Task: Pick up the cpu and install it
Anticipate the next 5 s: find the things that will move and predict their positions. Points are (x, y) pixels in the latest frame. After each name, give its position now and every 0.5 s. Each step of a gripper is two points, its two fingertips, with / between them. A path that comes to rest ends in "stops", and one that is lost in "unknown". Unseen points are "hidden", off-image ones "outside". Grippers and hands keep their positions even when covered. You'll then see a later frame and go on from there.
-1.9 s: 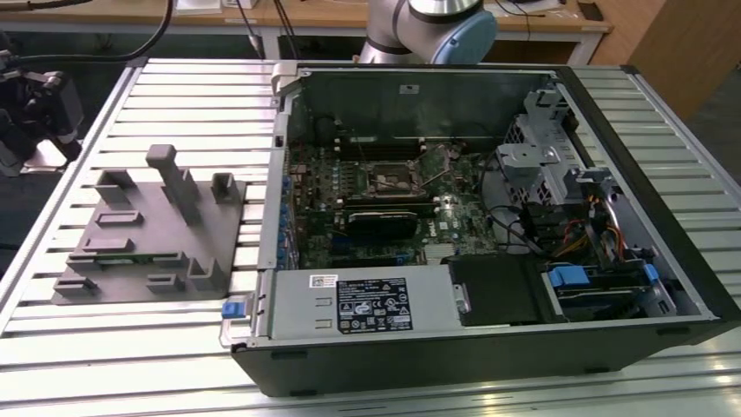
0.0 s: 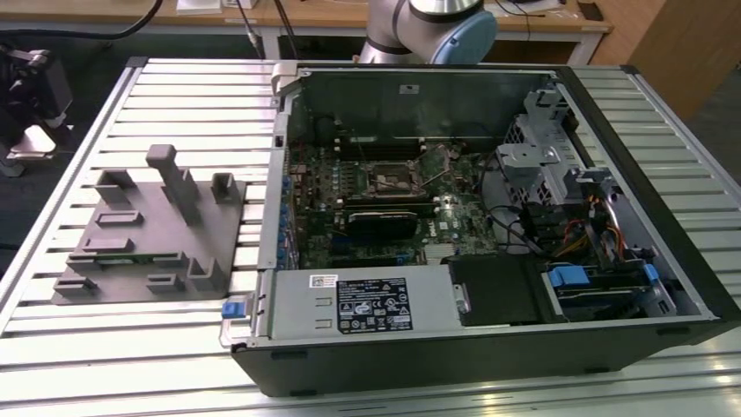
silver CPU chip: (32, 140) (27, 133) (22, 126) (17, 118) (14, 112) (20, 110) (26, 107) (36, 105) (58, 105) (76, 105) (95, 105)
gripper: (78, 161)/(39, 161) (76, 158)/(37, 158) (73, 154)/(34, 154) (66, 145)/(26, 145) (59, 135)/(17, 135) (59, 131)/(17, 132) (67, 131)/(25, 131) (85, 130)/(43, 130) (102, 130)/(60, 130) (119, 129)/(77, 129) (136, 129)/(95, 129)

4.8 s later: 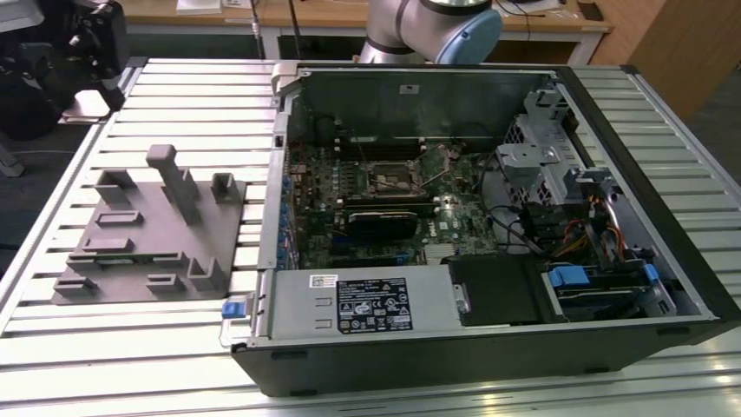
silver CPU chip: (87, 105) (108, 105) (125, 105) (133, 104) (149, 104) (165, 104) (181, 104) (199, 104) (211, 104) (225, 104) (242, 104)
gripper: (130, 129)/(88, 129) (146, 128)/(105, 128) (162, 128)/(121, 128) (169, 128)/(128, 128) (184, 127)/(143, 127) (200, 127)/(159, 127) (214, 126)/(174, 126) (228, 126)/(188, 126) (242, 126)/(202, 126) (255, 126)/(215, 126) (270, 125)/(230, 125)

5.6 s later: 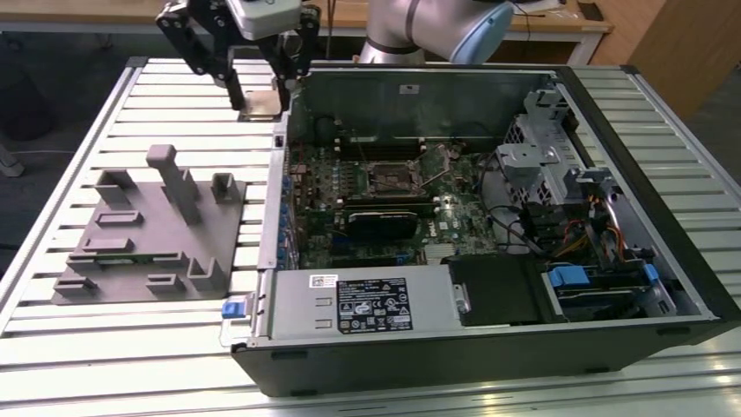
silver CPU chip: (262, 104) (280, 104) (298, 104) (315, 103) (329, 103) (343, 102) (360, 101) (377, 101) (391, 101) (405, 102) (420, 102)
gripper: (289, 124)/(250, 124) (304, 124)/(265, 124) (320, 123)/(281, 123) (335, 122)/(297, 123) (348, 120)/(311, 120) (363, 118)/(326, 119) (380, 118)/(343, 118) (396, 117)/(360, 117) (420, 117)/(384, 117) (436, 117)/(400, 117) (437, 118)/(401, 117)

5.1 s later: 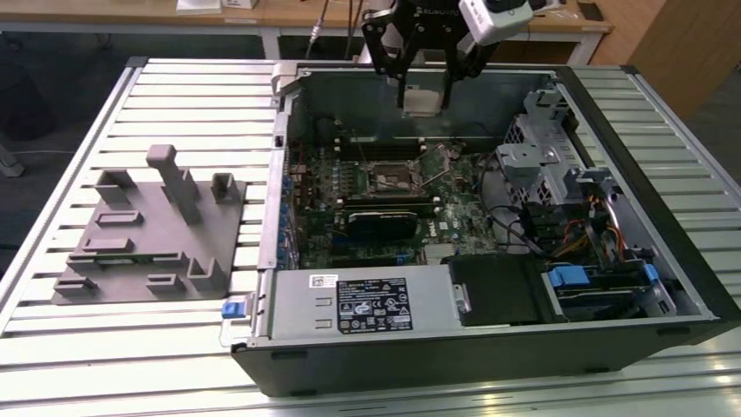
gripper: (437, 118)/(401, 117) (437, 120)/(401, 117) (437, 122)/(402, 117) (437, 124)/(402, 117) (437, 127)/(403, 117) (437, 129)/(404, 117) (436, 131)/(405, 118) (435, 133)/(405, 118) (434, 135)/(406, 119) stops

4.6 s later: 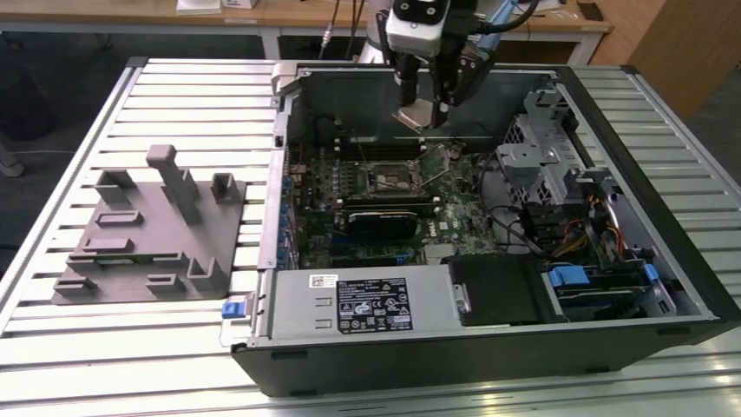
gripper: (433, 138)/(407, 120) (432, 139)/(408, 120) (431, 140)/(409, 120) (429, 142)/(410, 121) (427, 144)/(411, 122) (425, 145)/(411, 123) (423, 148)/(412, 125) stops

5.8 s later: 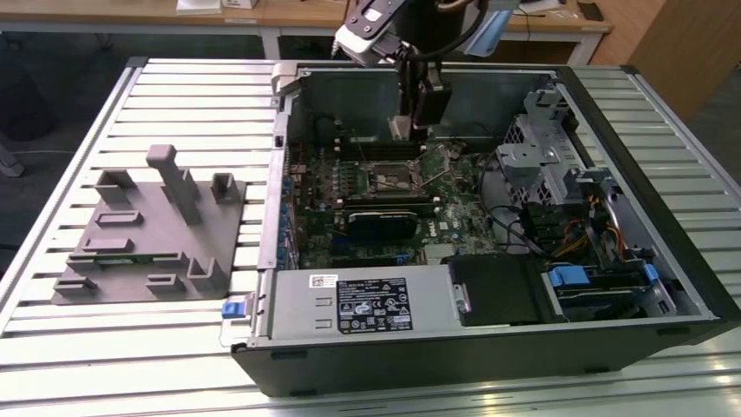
silver CPU chip: (411, 127) (410, 132) (409, 134) (408, 137) (407, 138) stops

